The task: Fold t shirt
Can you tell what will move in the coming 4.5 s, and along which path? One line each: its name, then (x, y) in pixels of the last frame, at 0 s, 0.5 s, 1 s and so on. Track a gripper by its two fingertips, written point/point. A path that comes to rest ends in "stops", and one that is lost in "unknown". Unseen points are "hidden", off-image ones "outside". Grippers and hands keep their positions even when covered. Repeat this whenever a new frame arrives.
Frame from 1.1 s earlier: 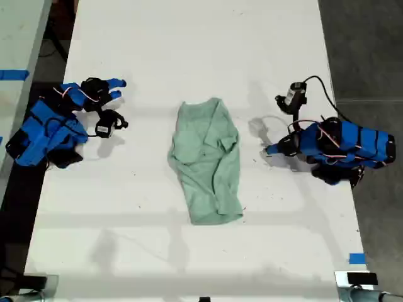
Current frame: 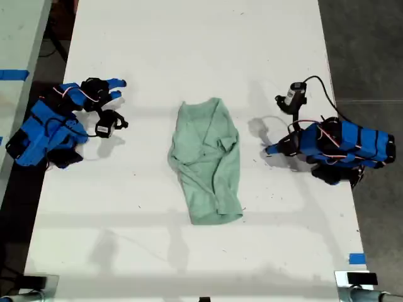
green t-shirt: (207, 160) (207, 160) (207, 160) (207, 160) (205, 164) (203, 168) (203, 164) (204, 150) (205, 142) (205, 142)
left gripper: (125, 83)/(120, 94) (147, 122)/(144, 129) (170, 161)/(167, 164) (193, 200)/(191, 199) (185, 203)/(184, 203) (178, 206)/(176, 207) (172, 176)/(171, 178) (169, 97)/(167, 100) (153, 67)/(152, 71) (126, 103)/(125, 106)
right gripper: (266, 154)/(264, 150) (255, 169)/(253, 165) (244, 185)/(242, 181) (233, 201)/(230, 197) (227, 207)/(225, 203) (222, 212)/(219, 209) (228, 192)/(225, 188) (250, 131)/(249, 127) (267, 113)/(266, 109) (273, 149)/(271, 146)

